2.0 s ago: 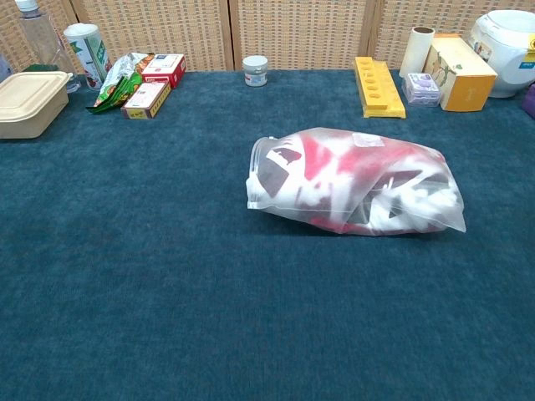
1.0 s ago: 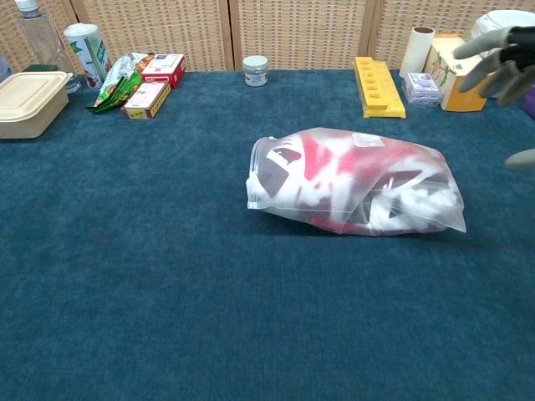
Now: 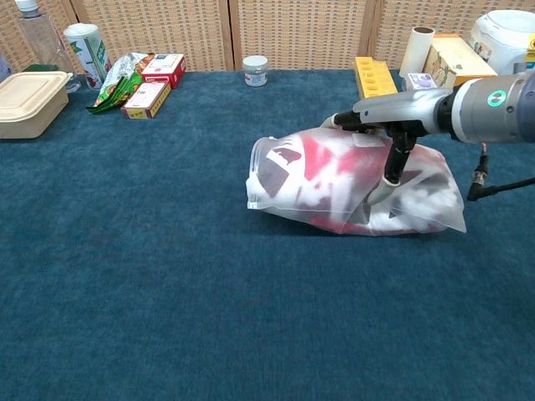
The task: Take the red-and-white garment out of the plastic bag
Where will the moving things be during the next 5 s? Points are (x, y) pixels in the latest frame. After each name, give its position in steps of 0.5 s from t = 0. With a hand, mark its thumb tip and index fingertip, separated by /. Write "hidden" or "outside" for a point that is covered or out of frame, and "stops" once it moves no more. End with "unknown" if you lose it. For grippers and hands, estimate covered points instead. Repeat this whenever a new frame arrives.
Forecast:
red-and-white garment: (354, 181) (344, 164) (314, 139) (284, 150) (279, 156) (283, 157) (285, 157) (288, 158) (296, 150) (308, 140) (312, 148)
translucent plastic bag: (354, 182) (344, 162) (309, 134) (280, 145) (275, 152) (278, 152) (281, 153) (284, 156) (292, 148) (304, 138) (306, 142)
left robot hand: outside outside (40, 20)/(71, 0) (101, 47)/(140, 2) (132, 86)/(185, 31) (147, 108)/(208, 48) (159, 122)/(228, 64) (179, 128)/(255, 83) (192, 134)/(256, 97) (202, 133)/(255, 98) (199, 130)/(236, 88)
right robot hand: (369, 202)/(319, 131) (336, 182)/(321, 125) (315, 164)/(310, 94) (293, 176)/(288, 102) (290, 184)/(283, 109) (294, 183)/(286, 108) (297, 182)/(289, 107) (301, 181)/(290, 107) (312, 164)/(291, 96) (322, 150)/(301, 85) (319, 165)/(309, 94)

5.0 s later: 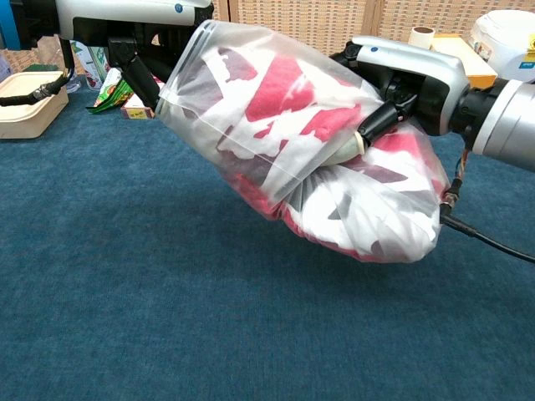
red-and-white garment: (312, 148) (316, 156) (322, 159) (325, 160) (324, 158) (324, 157) (324, 166) (319, 173) (326, 186) (336, 198) (326, 203)
translucent plastic bag: (306, 142) (310, 149) (316, 153) (321, 156) (319, 155) (318, 155) (320, 163) (315, 170) (325, 185) (336, 198) (326, 203)
left robot hand: (199, 130)/(236, 88) (204, 117)/(241, 75) (205, 114)/(245, 71) (202, 99)/(247, 52) (201, 101)/(252, 56) (224, 109)/(278, 82) (225, 93)/(255, 82) (220, 84)/(240, 81) (218, 102)/(232, 103) (221, 144)/(231, 141) (223, 148)/(232, 145)
right robot hand: (319, 165)/(309, 94) (323, 175)/(314, 101) (329, 179)/(319, 104) (335, 180)/(323, 104) (334, 176)/(321, 101) (331, 173)/(318, 99) (332, 184)/(316, 110) (327, 190)/(311, 117) (331, 201)/(314, 133) (341, 210)/(322, 145) (348, 210)/(325, 142)

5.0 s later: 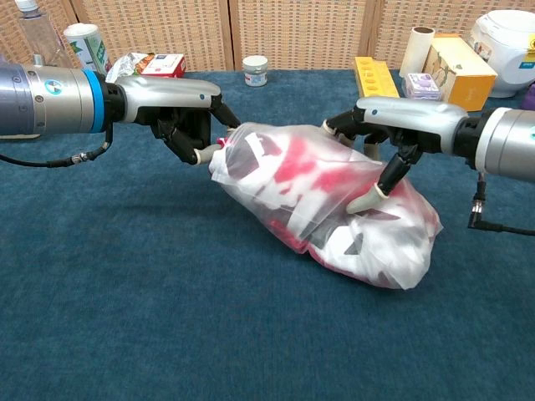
red-and-white garment: (326, 203) (320, 202) (314, 203) (314, 204) (312, 205) (310, 207) (306, 209) (300, 211) (289, 203) (269, 184) (229, 159)
translucent plastic bag: (326, 203) (320, 202) (315, 203) (315, 204) (313, 205) (311, 207) (308, 210) (304, 212) (305, 208) (325, 199) (353, 196)
left robot hand: (223, 148)/(232, 145) (221, 140)/(230, 139) (217, 138)/(226, 136) (217, 138)/(227, 136) (218, 139)/(227, 137) (220, 140)/(229, 138) (220, 142)/(229, 140) (214, 141)/(224, 139) (194, 132)/(204, 129) (172, 119)/(182, 115) (134, 101)/(143, 97)
right robot hand: (348, 210)/(325, 142) (376, 178)/(325, 102) (406, 182)/(353, 127) (415, 246)/(365, 215) (418, 268)/(368, 247) (406, 277)/(354, 258) (392, 279)/(349, 265) (387, 273)/(373, 264) (406, 266)/(395, 259) (437, 249)/(426, 242) (470, 231)/(459, 227)

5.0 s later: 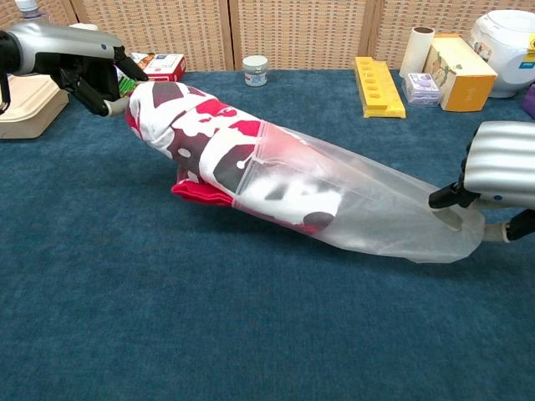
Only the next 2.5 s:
red-and-white garment: (229, 159) (191, 166) (188, 173) (190, 183) stops
translucent plastic bag: (353, 196) (399, 195) (401, 186) (377, 167) (379, 174) (379, 174)
left robot hand: (134, 101)/(143, 97) (85, 79)/(94, 75) (72, 106)/(112, 68) (39, 90)/(67, 12) outside outside
right robot hand: (470, 231)/(459, 227) (512, 203)/(500, 198) (529, 205)/(481, 169) (533, 195)/(457, 114) outside outside

